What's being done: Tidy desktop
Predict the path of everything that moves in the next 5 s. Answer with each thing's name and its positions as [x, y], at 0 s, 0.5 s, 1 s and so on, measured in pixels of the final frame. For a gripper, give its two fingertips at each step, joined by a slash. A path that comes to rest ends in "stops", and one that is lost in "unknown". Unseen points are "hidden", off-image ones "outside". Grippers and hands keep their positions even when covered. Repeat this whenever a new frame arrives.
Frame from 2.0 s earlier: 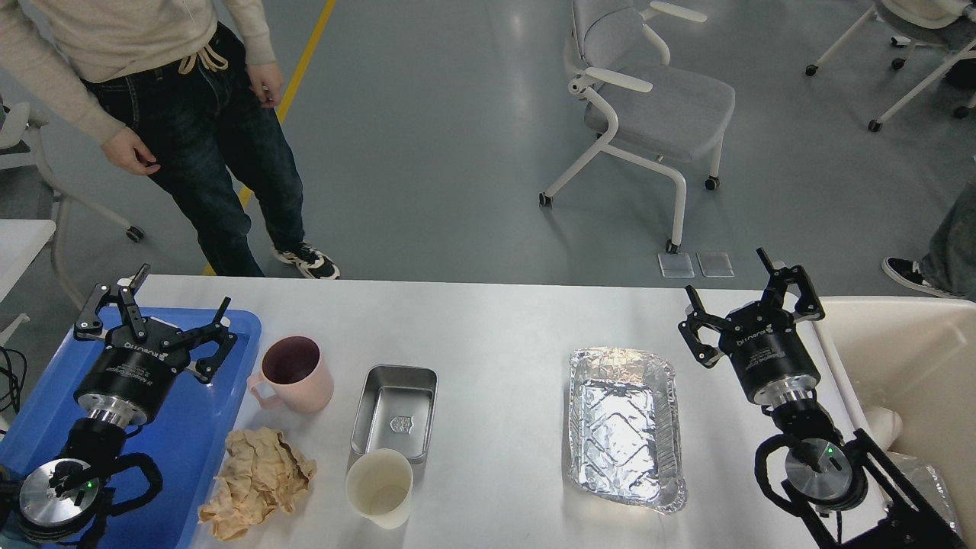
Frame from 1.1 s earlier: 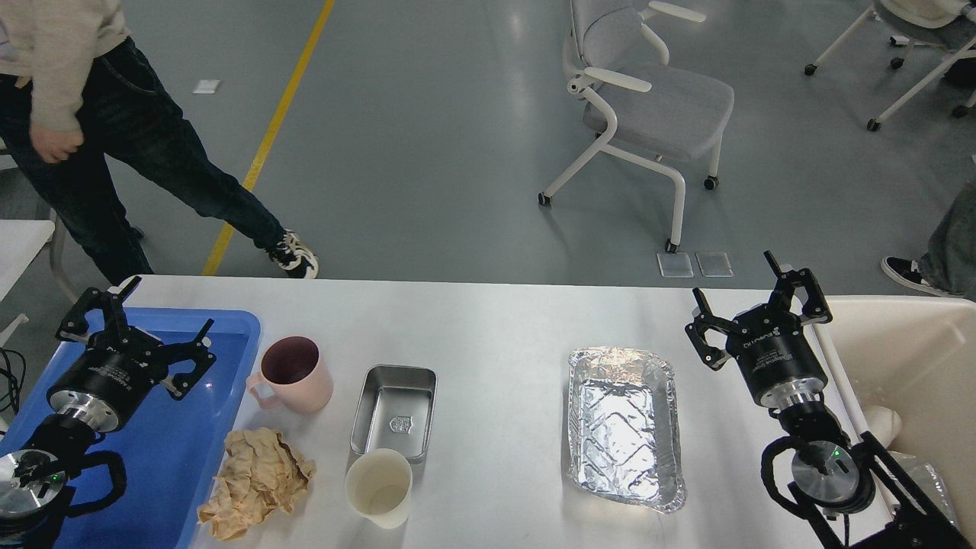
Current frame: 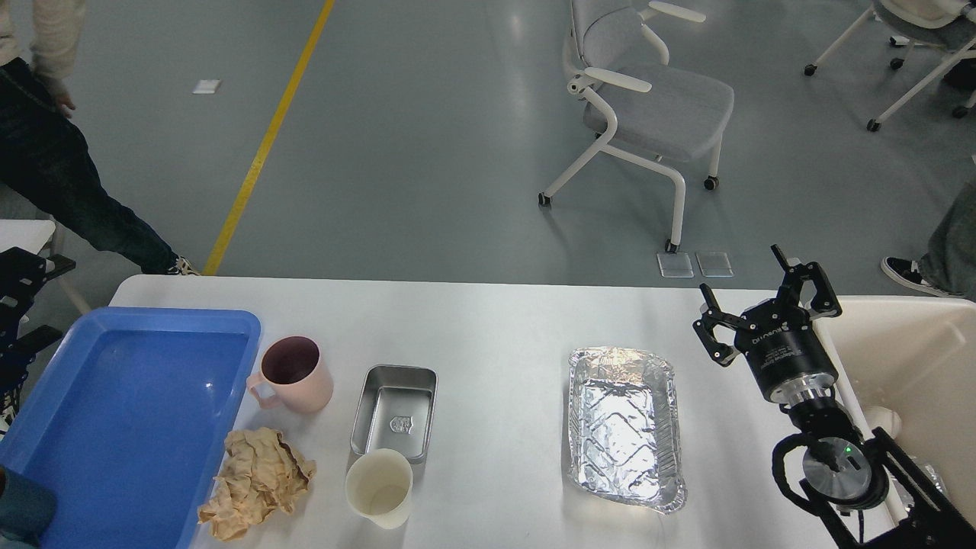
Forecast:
pink mug: [296, 375] [296, 375] [296, 375] [296, 375] [296, 375] [296, 375] [296, 375] [296, 375] [298, 372] [306, 361] [225, 273]
robot's left gripper: [63, 267]/[49, 333] [77, 261]/[47, 317] [59, 303]/[20, 357] [58, 308]/[8, 355] [135, 314]/[92, 355] [190, 306]/[142, 332] [259, 328]/[208, 337] [273, 349]/[230, 352] [278, 352]/[265, 353] [279, 346]/[279, 346] [213, 248]/[213, 248]
robot's right gripper: [769, 241]/[705, 277] [773, 243]/[710, 279] [778, 244]/[714, 281] [777, 248]/[714, 285] [781, 253]/[718, 289] [789, 248]/[724, 285] [796, 248]/[730, 285] stops

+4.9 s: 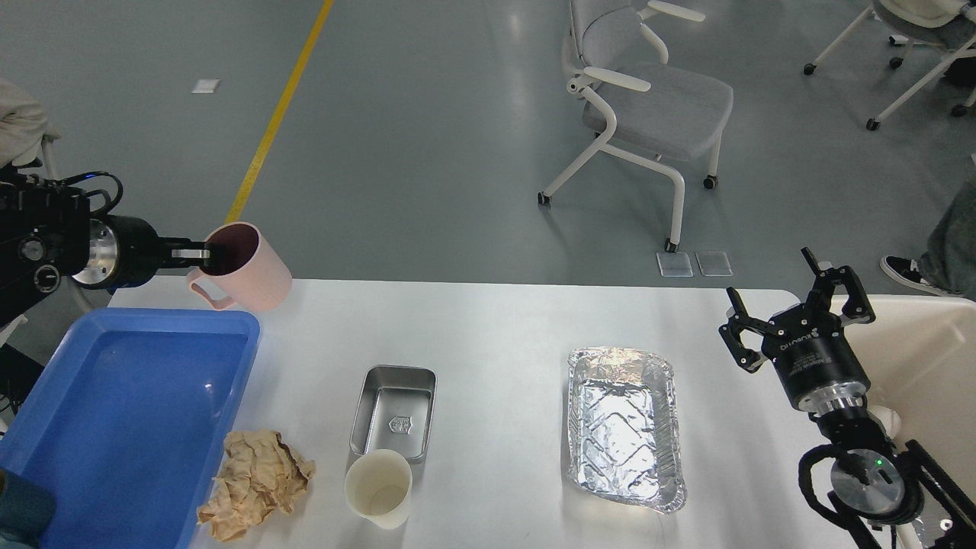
pink mug: [244, 267] [133, 304] [89, 379] [123, 454] [134, 486] stops
robot's left gripper: [232, 254]/[232, 254] [52, 250]/[52, 250] [56, 364]/[55, 364] [94, 439]/[91, 439] [133, 462]/[76, 464] [144, 389]/[85, 387] [87, 326]/[18, 313] [164, 349]/[104, 341] [308, 318]/[257, 315] [361, 364]/[313, 364] [360, 401]/[321, 400]
robot's right gripper: [802, 244]/[735, 280] [798, 240]/[731, 277] [794, 239]/[727, 276] [798, 242]/[730, 279] [802, 235]/[733, 272] [804, 232]/[735, 270] [806, 230]/[736, 268] [805, 229]/[736, 268] [814, 232]/[745, 270] stops

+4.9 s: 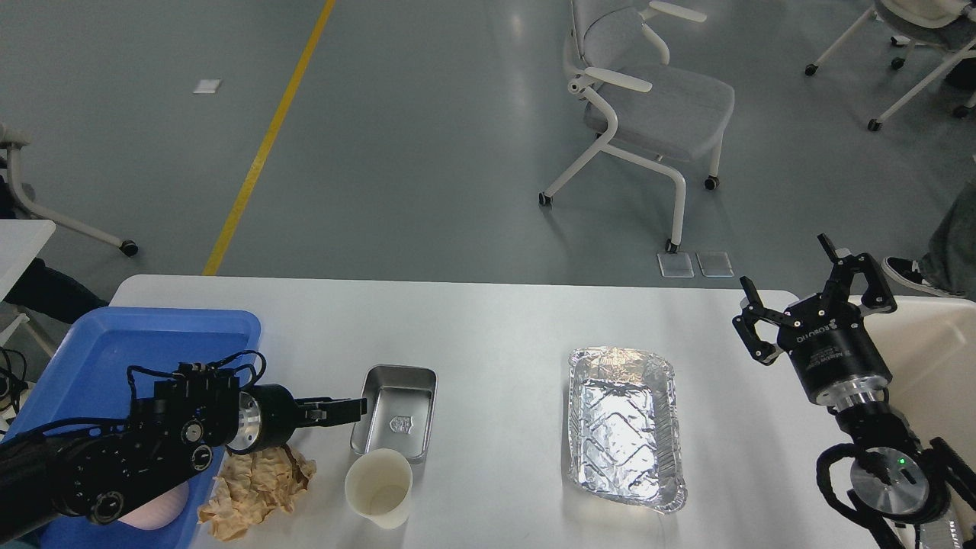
small steel tray: [395, 415] [397, 414] [398, 414] [388, 397] [332, 329] [235, 310] [153, 317] [139, 350] [158, 370] [173, 369] [172, 365]
robot's left gripper: [365, 400]/[322, 400] [364, 407]/[329, 407] [370, 409]/[365, 409] [371, 397]/[371, 397] [313, 323]/[312, 323] [208, 259]/[206, 259] [126, 322]/[123, 323] [97, 351]/[92, 354] [149, 376]/[116, 394] [158, 360]/[105, 390] [158, 359]/[105, 389]

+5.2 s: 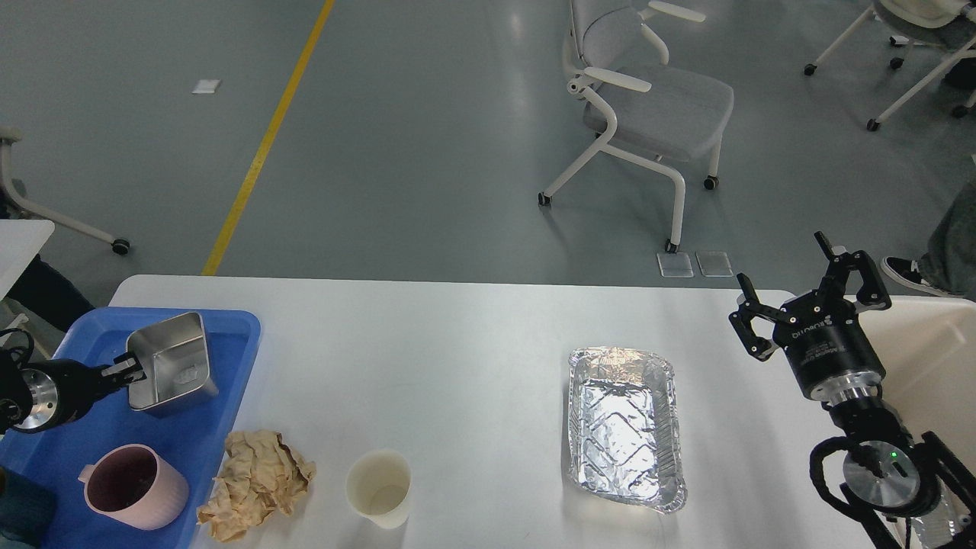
robot's left gripper: [158, 359]/[104, 388] [156, 358]/[103, 388] [152, 356]/[98, 385] [113, 237]/[91, 288] [82, 191]/[138, 242] [142, 223]/[209, 254] [169, 229]/[237, 261] [161, 242]/[228, 276] [157, 254]/[223, 288] [168, 256]/[233, 291] [168, 261]/[233, 295]
robot's right gripper: [814, 228]/[744, 266] [814, 228]/[744, 266] [814, 228]/[744, 266] [816, 227]/[746, 265] [814, 229]/[745, 268] [814, 234]/[746, 272] [814, 234]/[746, 272] [831, 224]/[762, 264] [826, 194]/[768, 244] [808, 260]/[817, 313] [811, 347]/[866, 346]

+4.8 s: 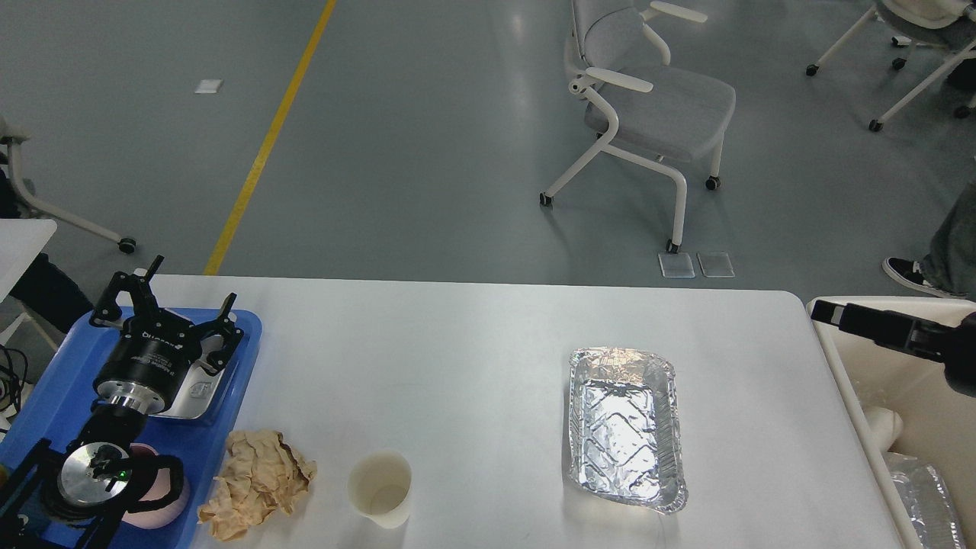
robot's left gripper: [169, 259]/[233, 293] [170, 263]/[234, 297] [169, 271]/[233, 304] [164, 280]/[228, 313] [163, 282]/[226, 316] [161, 289]/[224, 323] [170, 294]/[231, 328] [170, 298]/[231, 332] stops
robot's right gripper: [807, 307]/[856, 319] [830, 376]/[890, 371] [774, 400]/[826, 400] [731, 378]/[756, 427] [687, 456]/[707, 517] [653, 493]/outside [635, 479]/[647, 547] [616, 460]/[622, 527] [622, 451]/[626, 516] [617, 457]/[620, 514] [623, 464]/[625, 500]

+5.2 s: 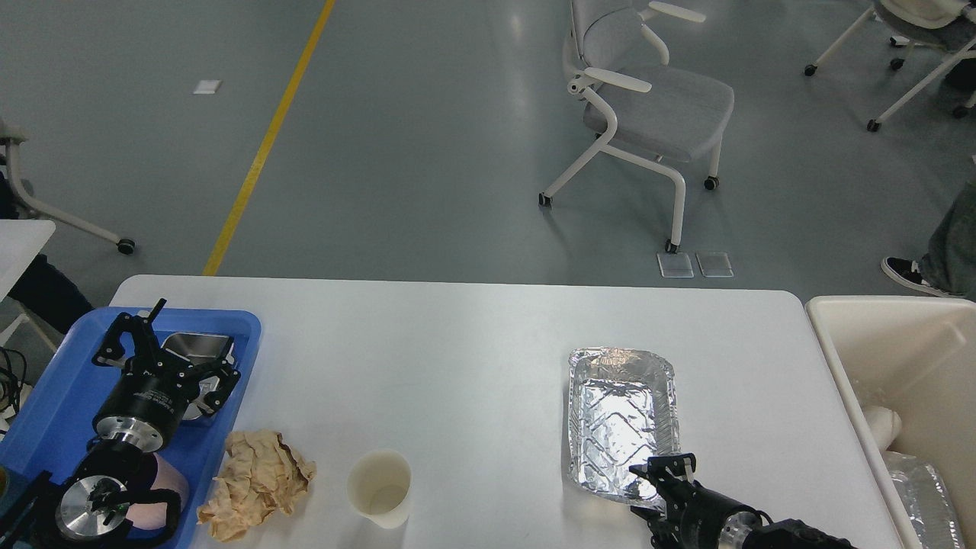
aluminium foil tray: [624, 429] [619, 414] [619, 420] [624, 399] [585, 389] [549, 383] [512, 377] [488, 387] [485, 366] [477, 363] [410, 334]
robot's left gripper: [170, 303]/[230, 337] [170, 305]/[230, 339] [170, 306]/[230, 340] [170, 305]/[231, 339] [168, 311]/[228, 344] [155, 325]/[216, 358] [157, 327]/[218, 360] [162, 328]/[222, 361] [166, 329]/[226, 362] [167, 316]/[224, 354] [145, 294]/[199, 334]
robot's right gripper: [631, 468]/[632, 493] [628, 479]/[628, 479] [636, 487]/[636, 487] [678, 454]/[678, 454] [655, 419]/[655, 419] [559, 373]/[559, 373] [542, 382]/[542, 382] [565, 404]/[565, 404] [562, 386]/[562, 386] [558, 394]/[558, 394] [478, 377]/[478, 377]

